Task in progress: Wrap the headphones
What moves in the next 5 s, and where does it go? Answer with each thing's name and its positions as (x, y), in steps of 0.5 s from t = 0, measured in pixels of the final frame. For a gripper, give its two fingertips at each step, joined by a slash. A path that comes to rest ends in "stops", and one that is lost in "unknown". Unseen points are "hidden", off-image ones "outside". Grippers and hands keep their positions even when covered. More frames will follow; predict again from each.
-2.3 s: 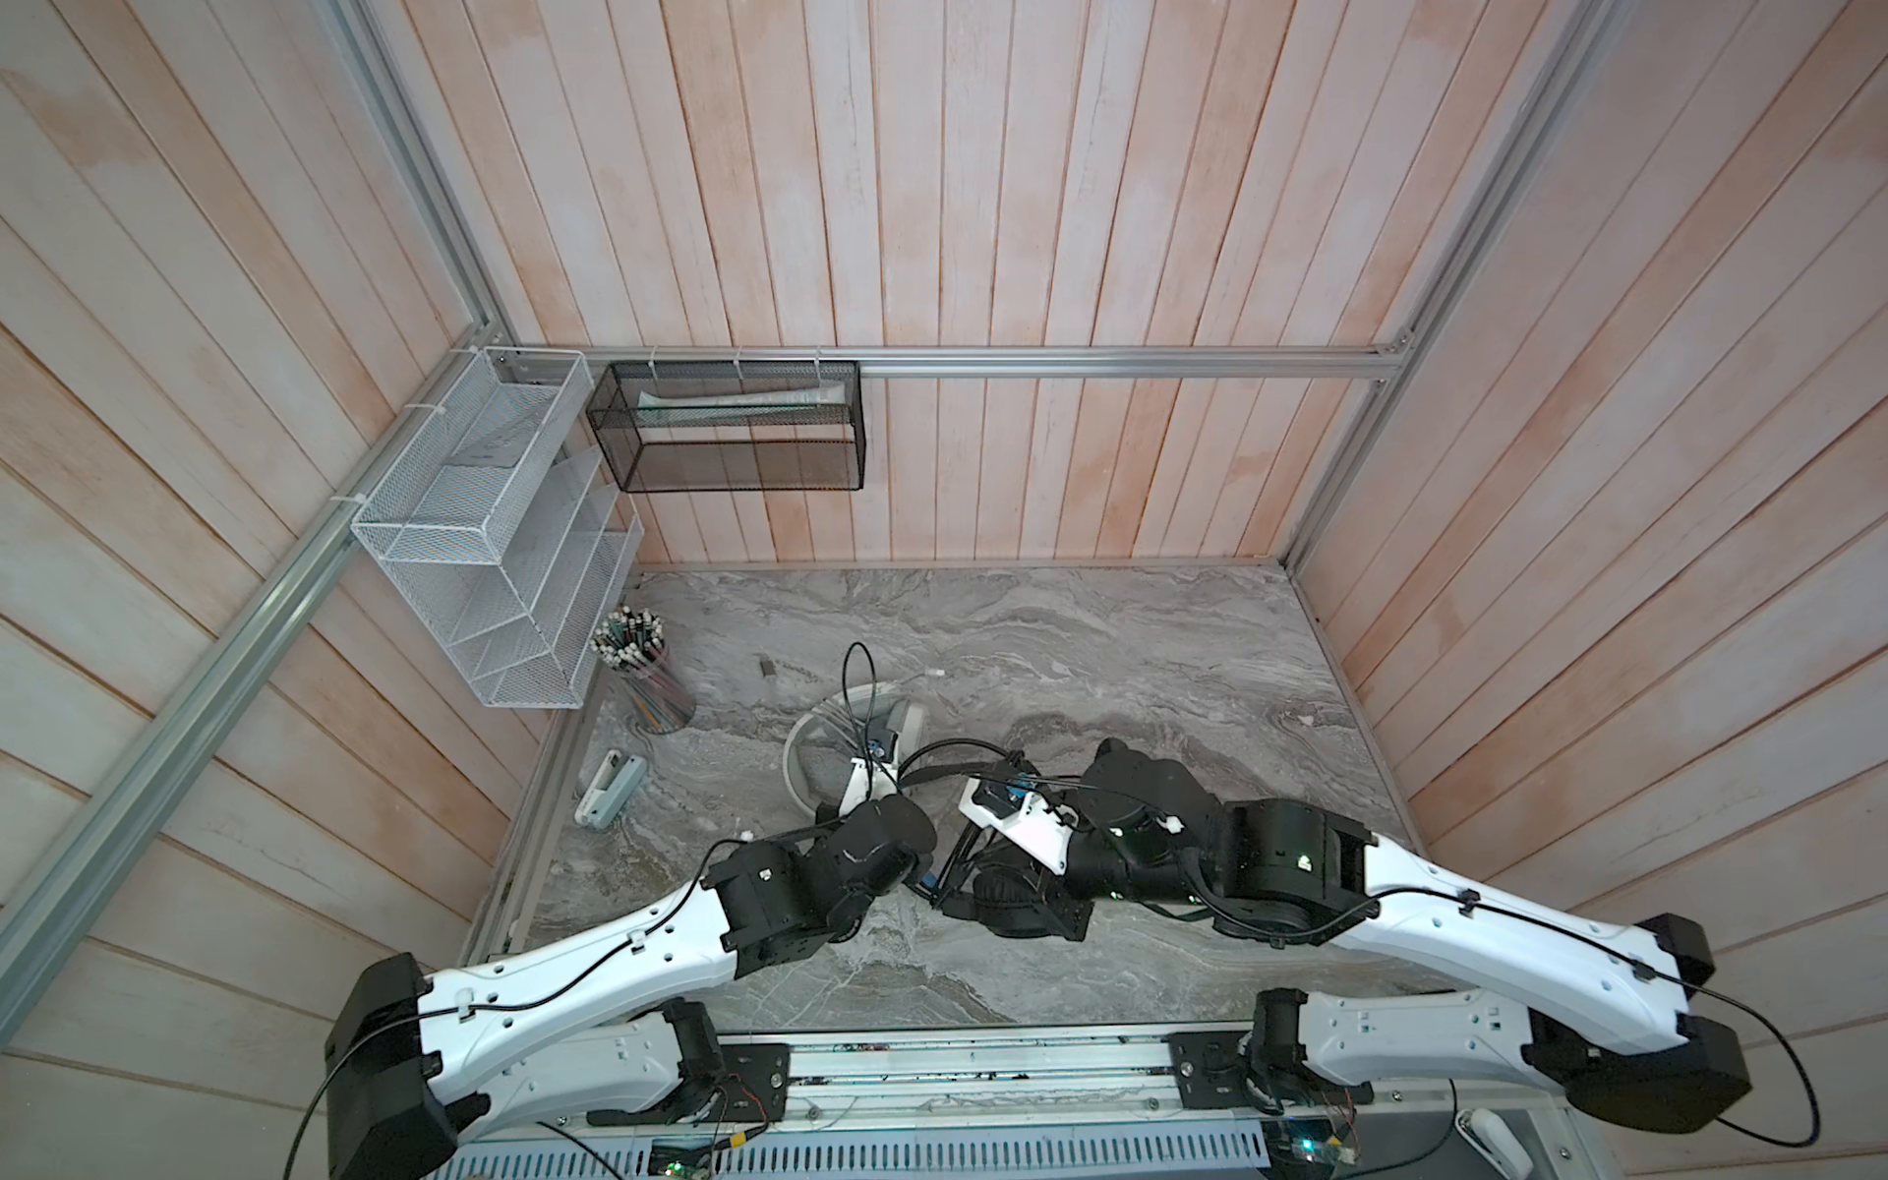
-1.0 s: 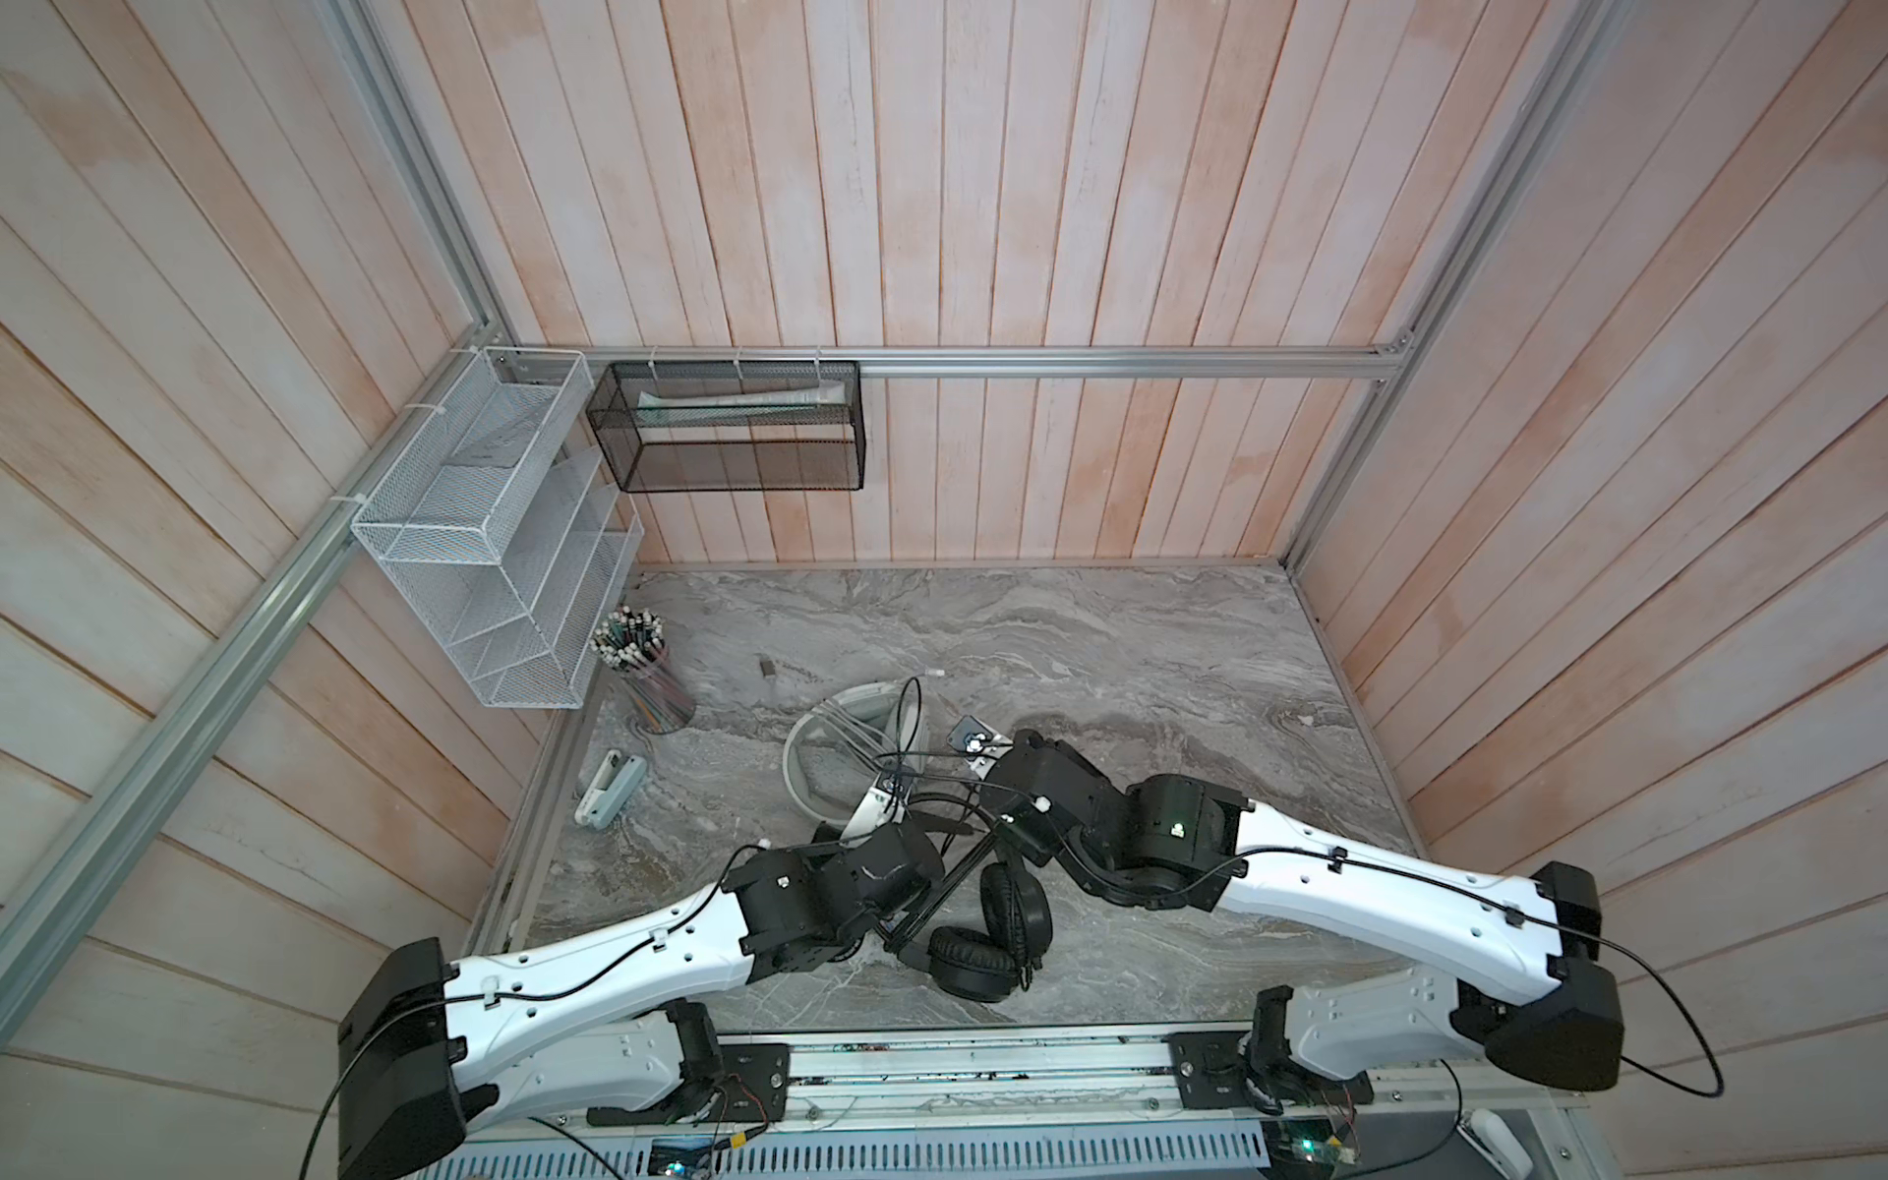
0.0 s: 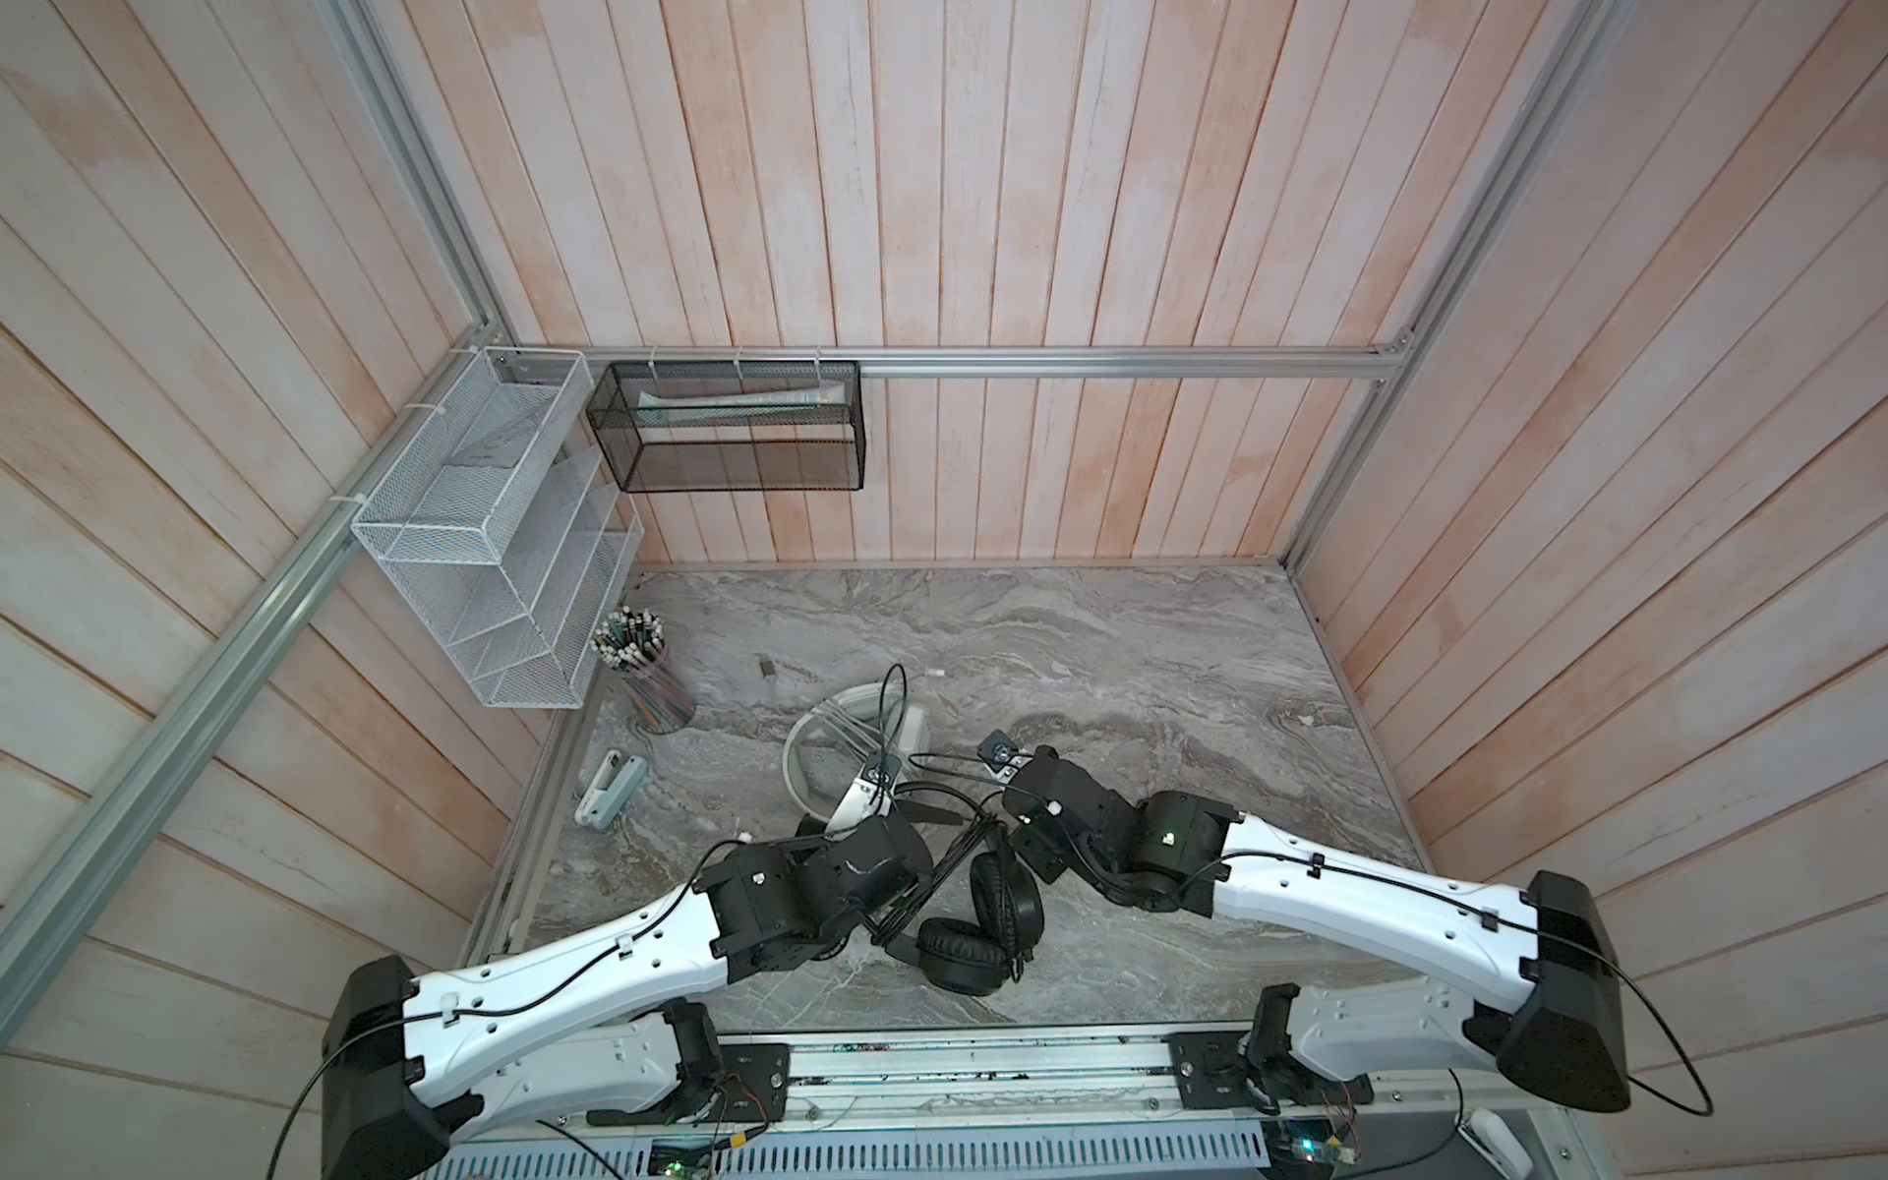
black and blue headphones: (965, 900) (965, 900) (1011, 869) (1058, 838) (1084, 805) (1086, 791) (1080, 791) (1070, 780) (1064, 758) (1055, 746) (1041, 740)
left gripper: (915, 897)/(929, 879) (917, 894)/(932, 876) (964, 859)/(980, 841) (1011, 825)/(1028, 805) (1031, 788)/(1047, 769) (1033, 769)/(1047, 751) (1031, 763)/(1046, 745) (1021, 751)/(1037, 735) (1009, 736)/(1027, 721) (1000, 727)/(1029, 709) (994, 698)/(1044, 677)
right gripper: (1003, 844)/(1015, 829) (1015, 835)/(1027, 820) (1108, 773)/(1154, 777) (1202, 712)/(1282, 734) (1241, 691)/(1337, 720) (1236, 693)/(1334, 721) (1224, 693)/(1325, 720) (1207, 694)/(1310, 720) (1195, 697)/(1300, 720) stops

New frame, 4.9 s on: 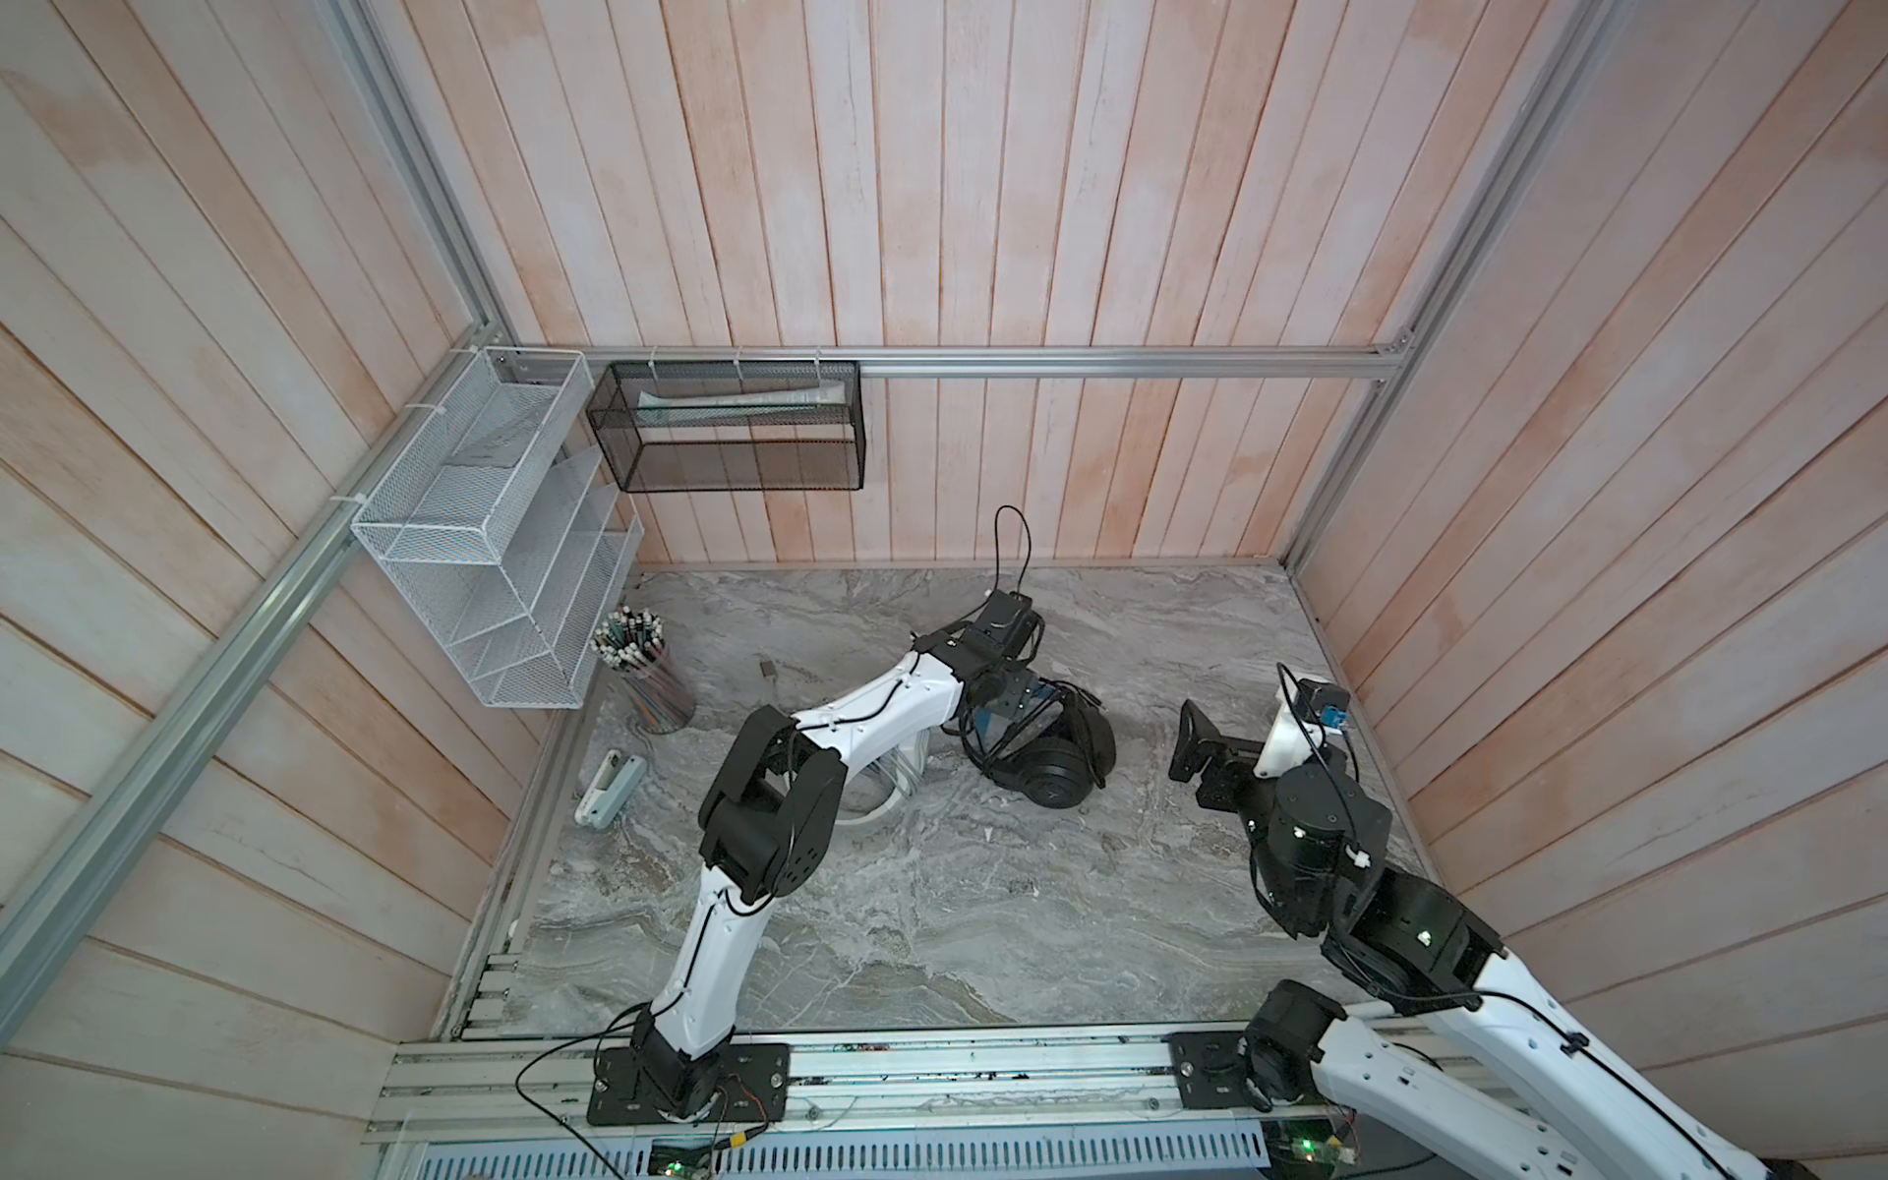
left gripper: (988, 723)/(1038, 699) (1018, 599)/(1065, 587) (773, 664)/(873, 646) (665, 712)/(787, 690) (681, 706)/(798, 686) (684, 709)/(797, 688) (670, 710)/(775, 689) (657, 712)/(756, 692) (650, 719)/(743, 700) stops

